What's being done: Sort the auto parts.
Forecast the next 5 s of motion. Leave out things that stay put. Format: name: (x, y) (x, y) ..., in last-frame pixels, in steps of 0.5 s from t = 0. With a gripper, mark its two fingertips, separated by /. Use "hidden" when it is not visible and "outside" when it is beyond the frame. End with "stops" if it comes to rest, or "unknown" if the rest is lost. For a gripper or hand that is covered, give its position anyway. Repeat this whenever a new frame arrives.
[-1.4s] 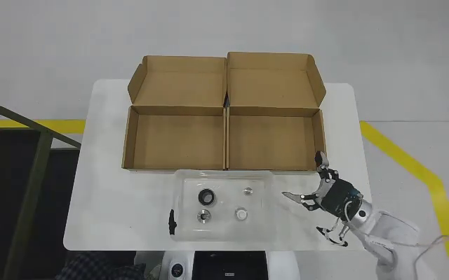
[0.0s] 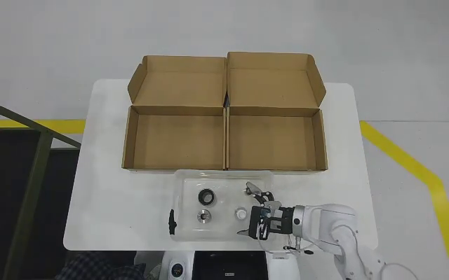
white plastic bottle: (241, 213) (241, 213) (241, 213) (240, 213) (239, 202) (238, 184) (253, 158) (263, 146) (256, 143) (248, 140) (244, 137)
robot's right gripper: (238, 234)/(246, 184) (236, 230)/(243, 187) (235, 223)/(238, 200) (233, 219)/(234, 206) (230, 209)/(232, 194) (230, 189)/(236, 173) (246, 162)/(253, 146) (256, 150)/(264, 134) (248, 147)/(256, 132) (242, 142)/(250, 130) (237, 139)/(244, 129)

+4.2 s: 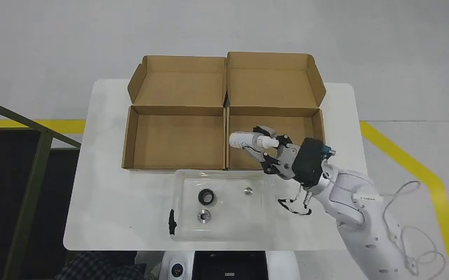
white plastic bottle: (253, 141) (245, 139) (243, 136) stops
robot's right gripper: (245, 144)/(253, 130) (239, 141)/(247, 130) (237, 137)/(244, 128) (236, 137)/(242, 128) (232, 142)/(251, 115) (231, 160)/(254, 115) (233, 206)/(244, 154) (240, 225)/(246, 175) (243, 224)/(248, 177) (243, 216)/(248, 177) (244, 203)/(247, 184)

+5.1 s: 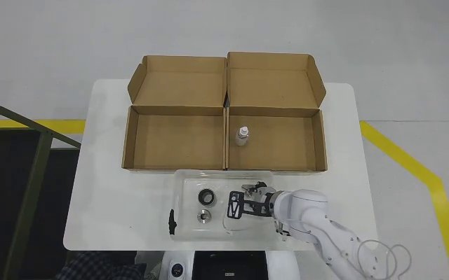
small vial with silver cap: (248, 191) (243, 193) (231, 196) (224, 190) (244, 163) (279, 145) (276, 147) (263, 152) (259, 154) (269, 147) (268, 143)
robot's right gripper: (244, 201)/(247, 186) (240, 196)/(240, 190) (224, 200)/(225, 194) (214, 196)/(215, 189) (234, 163)/(236, 156) (273, 145)/(276, 136) (282, 140)/(286, 131) (262, 154)/(265, 145) (251, 153)/(254, 146) (263, 146)/(266, 141) (262, 143)/(264, 138)

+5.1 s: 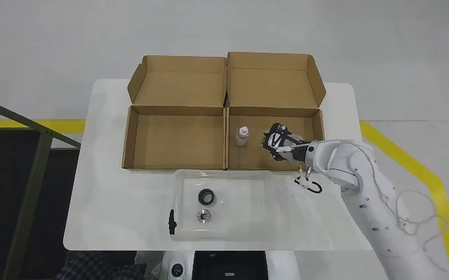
robot's right gripper: (261, 142)/(264, 137) (258, 144)/(260, 140) (251, 152)/(261, 130) (250, 155)/(268, 116) (241, 178)/(260, 131) (224, 216)/(236, 164) (215, 226)/(221, 176) (212, 227)/(215, 178) (210, 213)/(211, 186) (207, 208)/(208, 184) (204, 207)/(205, 184)

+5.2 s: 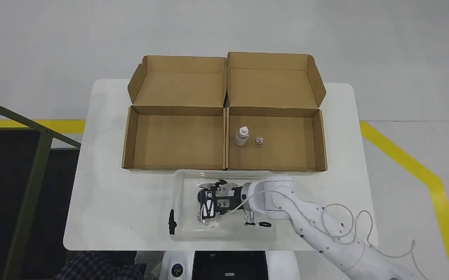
black cylindrical bushing: (206, 197) (204, 195) (209, 188) (222, 176) (237, 169) (240, 167) (231, 166) (214, 160) (207, 150) stops
robot's right gripper: (203, 207)/(203, 185) (200, 206)/(200, 184) (200, 203)/(202, 179) (215, 187)/(220, 161) (230, 180)/(237, 154) (235, 177)/(243, 150) (222, 180)/(228, 154) (206, 169)/(213, 146) (200, 158)/(207, 137) stops

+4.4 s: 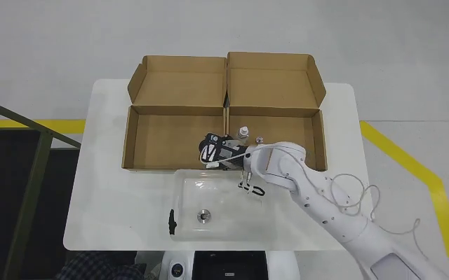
robot's right gripper: (202, 157)/(209, 137) (201, 158)/(208, 139) (201, 159)/(208, 140) (201, 161)/(208, 140) (194, 158)/(201, 135) (192, 190)/(195, 161) (203, 214)/(204, 183) (203, 226)/(201, 196) (205, 227)/(203, 198) (202, 227)/(200, 203) (200, 222)/(199, 208)

